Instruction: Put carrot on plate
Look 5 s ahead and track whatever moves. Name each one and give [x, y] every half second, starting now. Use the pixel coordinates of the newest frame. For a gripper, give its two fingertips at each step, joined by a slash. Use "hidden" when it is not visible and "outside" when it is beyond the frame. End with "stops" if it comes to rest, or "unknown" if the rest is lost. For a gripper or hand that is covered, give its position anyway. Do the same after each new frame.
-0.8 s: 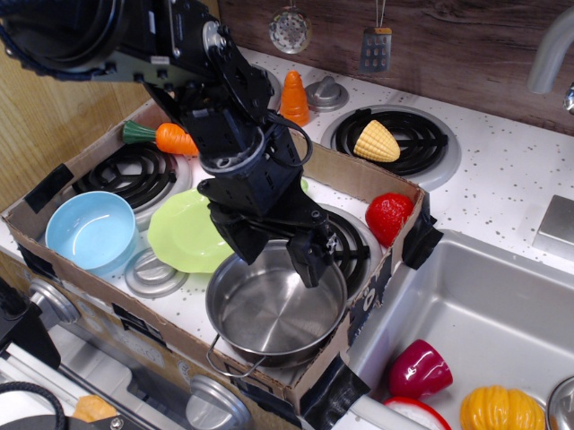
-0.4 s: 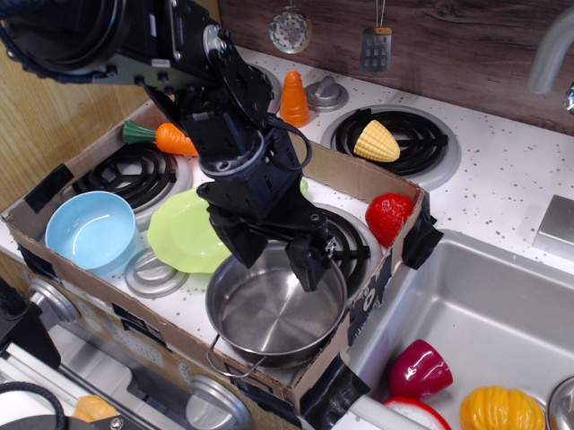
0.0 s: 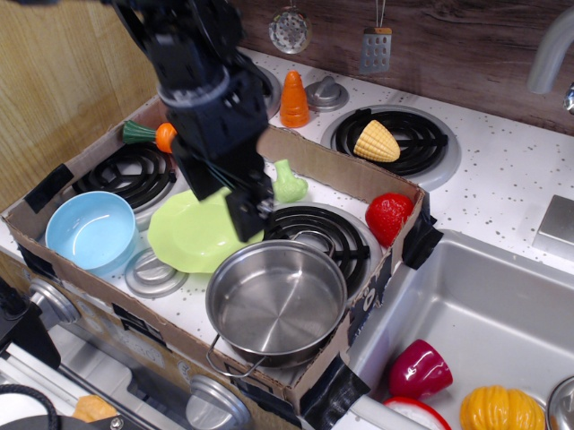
orange toy carrot with green top: [186, 141] [186, 141] [186, 141] [186, 141] [187, 135] [188, 132] [184, 143] [180, 153] [174, 163] [183, 180] [201, 203]
black robot gripper: [202, 199]/[246, 240] [180, 157]/[190, 192] [181, 133]/[173, 163] [186, 127]/[171, 157] [181, 128]/[166, 155] [173, 131]/[160, 154] [166, 143]/[157, 167] [160, 156]/[154, 180] [154, 168]/[150, 193] [165, 187]/[163, 213] [182, 205]/[183, 236]

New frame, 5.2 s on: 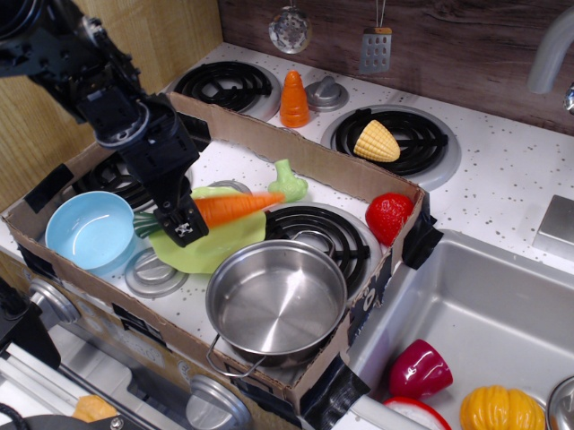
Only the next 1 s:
orange toy carrot with green top: [208, 212] [209, 233] [209, 254]
black robot gripper: [186, 208]/[190, 244] [168, 144]/[172, 177] [151, 81]/[153, 110]

